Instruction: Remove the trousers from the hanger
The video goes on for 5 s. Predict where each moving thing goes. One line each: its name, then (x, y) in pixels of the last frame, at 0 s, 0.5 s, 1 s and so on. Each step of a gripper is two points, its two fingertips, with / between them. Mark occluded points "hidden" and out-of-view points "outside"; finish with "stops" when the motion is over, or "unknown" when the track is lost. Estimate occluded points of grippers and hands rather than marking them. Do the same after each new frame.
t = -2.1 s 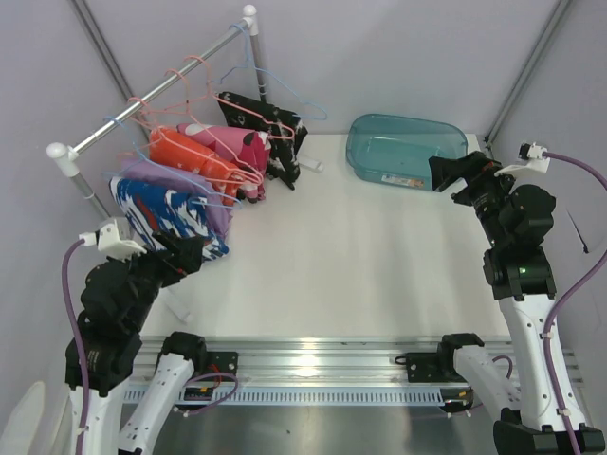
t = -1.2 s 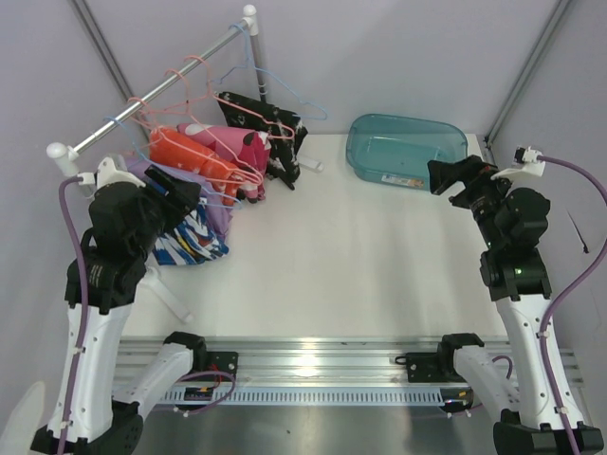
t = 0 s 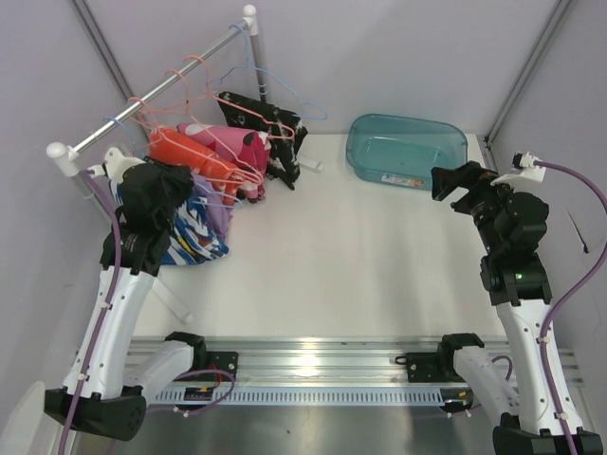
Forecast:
blue patterned trousers: (171, 220) (169, 216) (165, 220) (159, 214) (156, 217) (178, 235) (233, 245) (298, 247) (319, 228) (338, 208) (337, 172)
light blue wire hanger: (161, 175) (159, 182) (148, 180) (140, 183) (137, 195) (151, 230) (192, 236) (244, 216) (280, 189) (313, 161) (323, 137)
robot's left gripper: (182, 172)/(185, 167) (173, 179)/(173, 179) (159, 175)/(159, 175) (148, 172)/(148, 172) (149, 194)/(149, 194) (160, 238)/(160, 238) (185, 272)/(185, 272) (229, 218)/(229, 218) (276, 184)/(276, 184) (310, 163)/(310, 163) (324, 138)/(324, 138)
robot's right gripper: (436, 168)/(468, 177) (437, 169)/(469, 179) (436, 168)/(467, 179) (436, 167)/(466, 179) (430, 167)/(460, 178) (423, 171)/(453, 178) (423, 173)/(454, 176) (401, 182)/(430, 177) (387, 169)/(417, 162) (353, 189)/(384, 177) (331, 196)/(364, 173)

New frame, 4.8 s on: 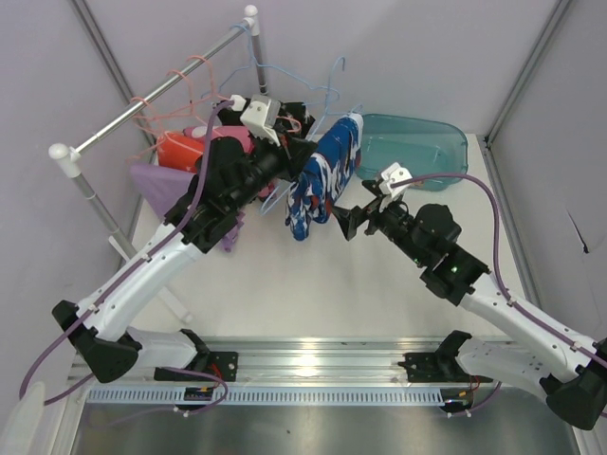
blue patterned trousers: (325, 173) (362, 169) (349, 165) (350, 171) (344, 173) (345, 168) (350, 169) (346, 188) (346, 172) (384, 120) (404, 120)
light blue wire hanger: (317, 140) (336, 129) (333, 127) (333, 130) (331, 134) (327, 130) (325, 129) (331, 143) (321, 165) (310, 183) (310, 187)
robot's left gripper: (316, 143)/(316, 143) (335, 132)/(335, 132) (334, 132)/(334, 132) (333, 131)/(333, 131) (333, 138)/(333, 138) (330, 135)/(330, 135) (321, 132)/(321, 132) (325, 145)/(325, 145) (320, 169)/(320, 169) (307, 185)/(307, 185) (307, 191)/(307, 191)
robot's right gripper: (332, 205)/(363, 182) (321, 190)/(354, 169) (328, 187)/(364, 164) (329, 188)/(365, 165) (333, 185)/(349, 173) (344, 173)/(344, 172) (357, 163)/(357, 163) (355, 157)/(356, 156) (359, 115)/(360, 114) (409, 51)/(410, 50) (468, 23)/(469, 23)

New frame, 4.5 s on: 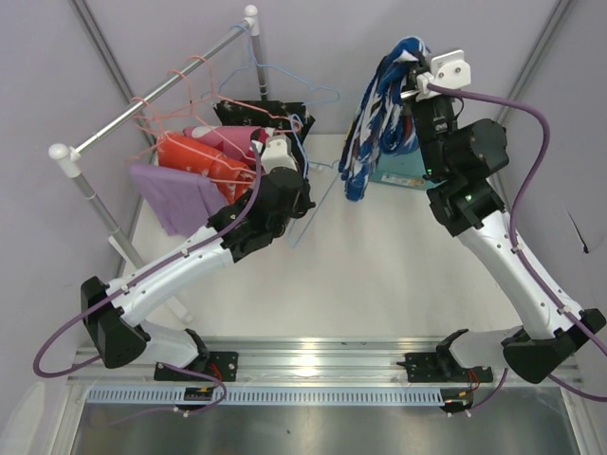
blue patterned trousers: (387, 116) (405, 120) (423, 124) (442, 124) (469, 115) (465, 120) (435, 131) (404, 136) (410, 140) (411, 144) (406, 148)
light blue wire hanger: (309, 184) (310, 187) (310, 190) (311, 193) (314, 194) (315, 194) (313, 195) (310, 198) (311, 202) stops
robot's left gripper: (307, 185)/(307, 185) (307, 191)/(307, 191) (307, 195)/(307, 195) (307, 195)/(307, 195) (311, 196)/(311, 196) (312, 197)/(312, 197) (311, 198)/(311, 198) (303, 202)/(303, 202) (308, 206)/(308, 206) stops
robot's right gripper: (413, 47)/(414, 47) (465, 26)/(467, 26) (461, 59)/(463, 58) (468, 67)/(469, 66) (498, 52)/(499, 51) (495, 57)/(496, 56) (447, 80)/(448, 79) (398, 99)/(398, 98) (417, 96)/(418, 95) (427, 110)/(427, 109) (406, 151)/(421, 128)

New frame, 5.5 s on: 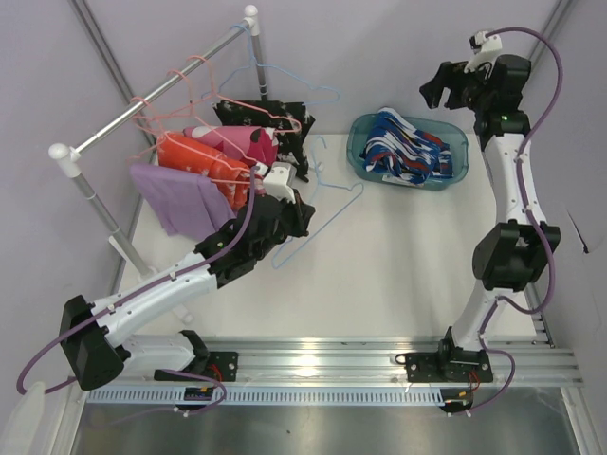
blue patterned trousers: (405, 149) (405, 149) (405, 149) (405, 149) (411, 131) (406, 147) stops
light blue wire hanger: (316, 204) (316, 205) (316, 205) (316, 205) (316, 205) (317, 204) (317, 204) (317, 206) (314, 204) (305, 193) (307, 195)
robot's left gripper: (312, 208)/(312, 208) (312, 210)/(312, 210) (313, 210)/(313, 210) (313, 210)/(313, 210) (313, 210)/(313, 210) (314, 208)/(314, 208) (314, 208)/(314, 208) (313, 211)/(313, 211) (309, 212)/(309, 212) (302, 199)/(302, 199) (309, 200)/(309, 200)
robot's right gripper: (421, 91)/(447, 86) (416, 144)/(437, 158) (420, 159)/(438, 175) (425, 160)/(425, 160) (438, 102)/(438, 102) (432, 144)/(432, 144) (433, 127)/(449, 131) (408, 150)/(420, 153) (406, 121)/(425, 127) (340, 159)/(356, 165) (315, 173)/(328, 177)

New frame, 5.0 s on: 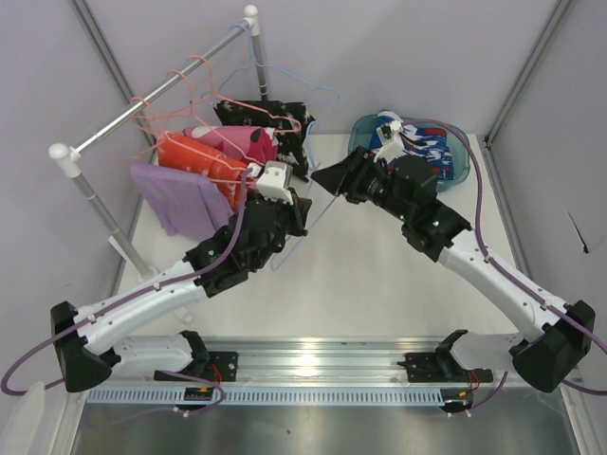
light blue wire hanger: (307, 195) (311, 199) (321, 200) (333, 201) (340, 205) (344, 211) (342, 210) (335, 201) (329, 189) (328, 187) (328, 183)
robot's left gripper: (309, 200)/(309, 200) (316, 204)/(316, 204) (318, 204)/(322, 205) (287, 189)/(314, 204) (291, 179)/(312, 201) (312, 184)/(327, 207) (334, 179)/(342, 189) (337, 177)/(337, 177) (313, 152)/(313, 152) (313, 156)/(313, 156) (306, 162)/(330, 165)
robot's right gripper: (314, 173)/(327, 178) (312, 176)/(321, 178) (313, 176)/(313, 176) (329, 172)/(329, 172) (336, 199)/(337, 199) (337, 205)/(337, 205) (330, 207)/(330, 207) (329, 203)/(330, 202) (336, 212)/(340, 211) (345, 215)/(345, 215) (347, 210)/(347, 210)

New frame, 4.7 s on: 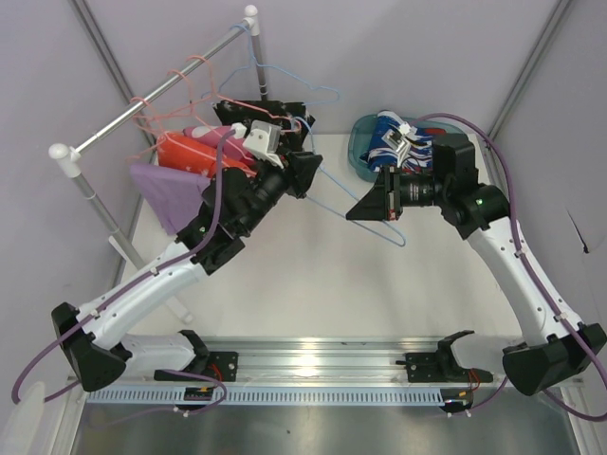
light blue wire hanger: (327, 186) (328, 181) (329, 176) (308, 179) (249, 186) (192, 183) (170, 178) (158, 175) (146, 175) (141, 184) (132, 196)
robot's left gripper: (314, 154)/(321, 156) (317, 173)/(337, 169) (348, 177)/(354, 174) (351, 179)/(351, 179) (283, 182)/(283, 182) (216, 179)/(216, 179) (212, 169)/(212, 169) (190, 167)/(190, 167) (173, 165)/(173, 165) (170, 173)/(170, 173) (153, 194)/(156, 181)
robot's right gripper: (348, 215)/(348, 215) (341, 207)/(341, 207) (342, 207)/(342, 207) (362, 211)/(369, 205) (386, 199)/(403, 190) (375, 201)/(392, 197) (370, 195)/(386, 193) (363, 187)/(379, 187) (361, 183)/(378, 182) stops

